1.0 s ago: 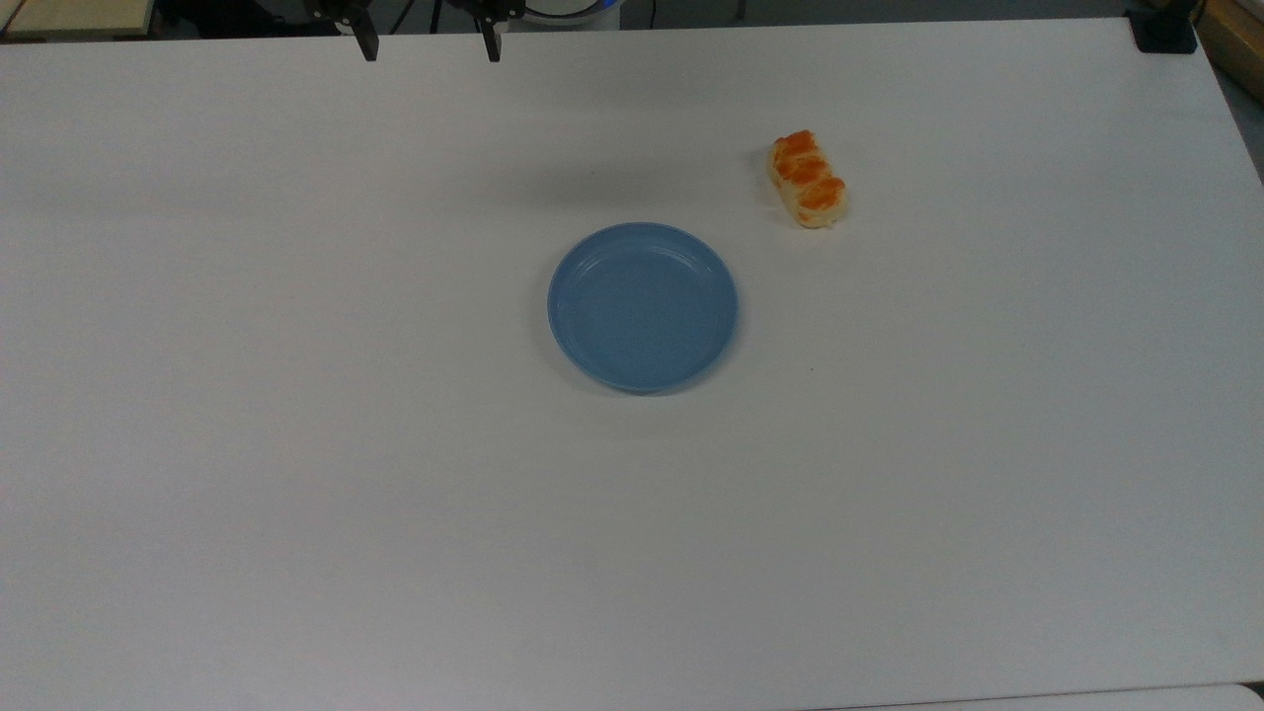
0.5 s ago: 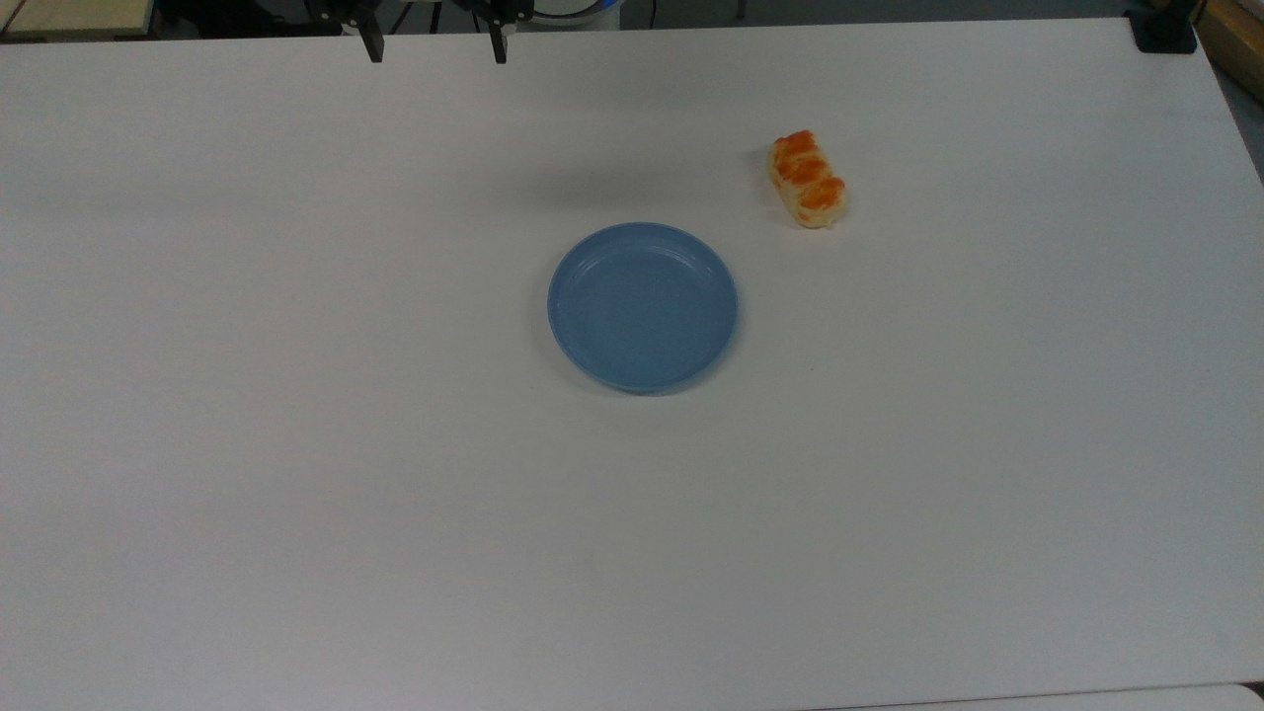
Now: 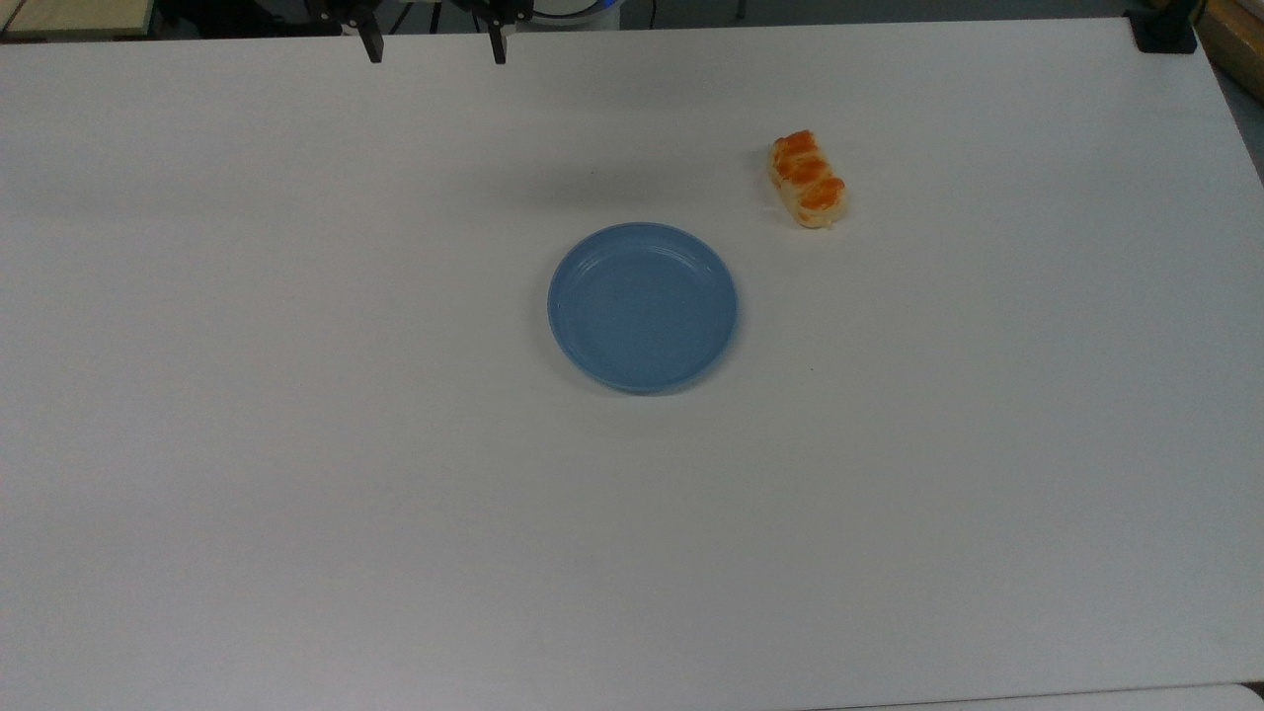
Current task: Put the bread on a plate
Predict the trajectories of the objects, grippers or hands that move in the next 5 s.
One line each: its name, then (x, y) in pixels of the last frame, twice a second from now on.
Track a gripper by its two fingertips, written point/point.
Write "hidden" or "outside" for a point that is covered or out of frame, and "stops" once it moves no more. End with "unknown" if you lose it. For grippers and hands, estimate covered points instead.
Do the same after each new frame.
toasted bread roll: (808, 180) (808, 180) (808, 180) (808, 180) (808, 180) (808, 180) (805, 185) (791, 191) (704, 230) (621, 315) (613, 322)
black two-finger gripper: (377, 61)/(502, 63) (383, 66)/(508, 65) (452, 83)/(571, 74) (583, 101)/(686, 77) (731, 103)/(814, 79) (755, 163)/(829, 149) (763, 184)/(829, 172) (755, 193)/(818, 181) (667, 227)/(732, 220) (590, 300)/(670, 297) (563, 279)/(660, 286)

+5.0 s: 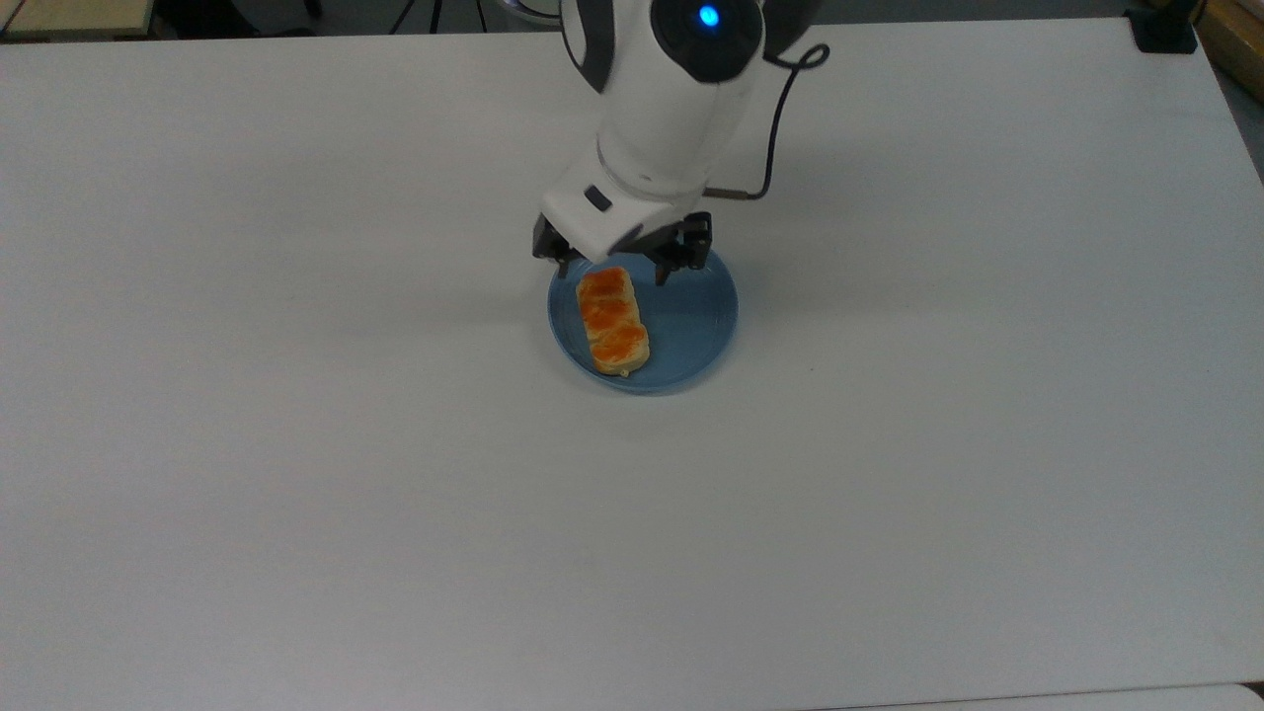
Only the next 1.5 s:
black two-finger gripper: (561, 277)/(660, 284) (455, 119)/(573, 131) (393, 60)/(515, 68) (367, 40)/(490, 41)

